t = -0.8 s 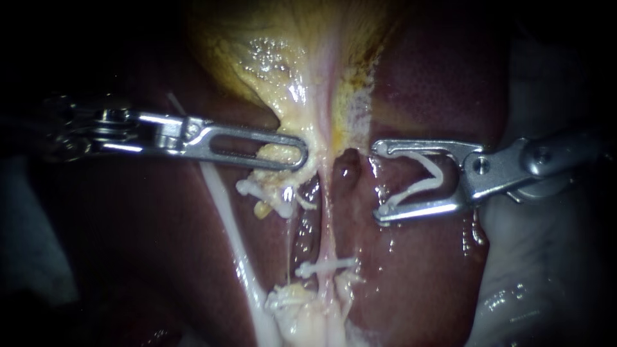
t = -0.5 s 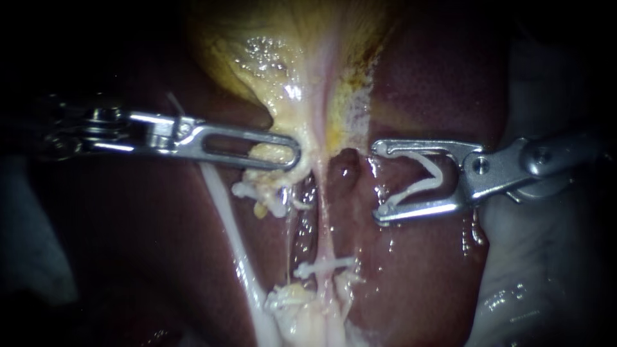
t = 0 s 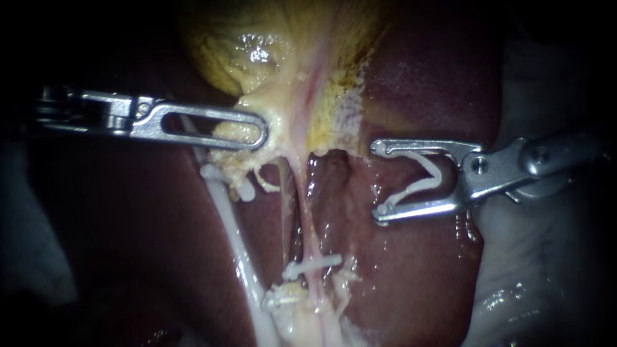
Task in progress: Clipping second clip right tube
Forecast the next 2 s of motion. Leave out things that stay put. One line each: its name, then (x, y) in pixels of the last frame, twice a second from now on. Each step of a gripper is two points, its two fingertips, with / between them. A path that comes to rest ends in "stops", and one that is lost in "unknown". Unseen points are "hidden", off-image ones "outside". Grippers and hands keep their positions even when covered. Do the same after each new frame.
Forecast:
white surgical clip: (414, 180) (375, 208) (336, 236) (315, 254) (311, 250)
right gripper: (373, 147)/(376, 217) (339, 180)/(340, 242) (306, 213)/(304, 267) (284, 238)/(281, 281) (277, 243)/(277, 267)

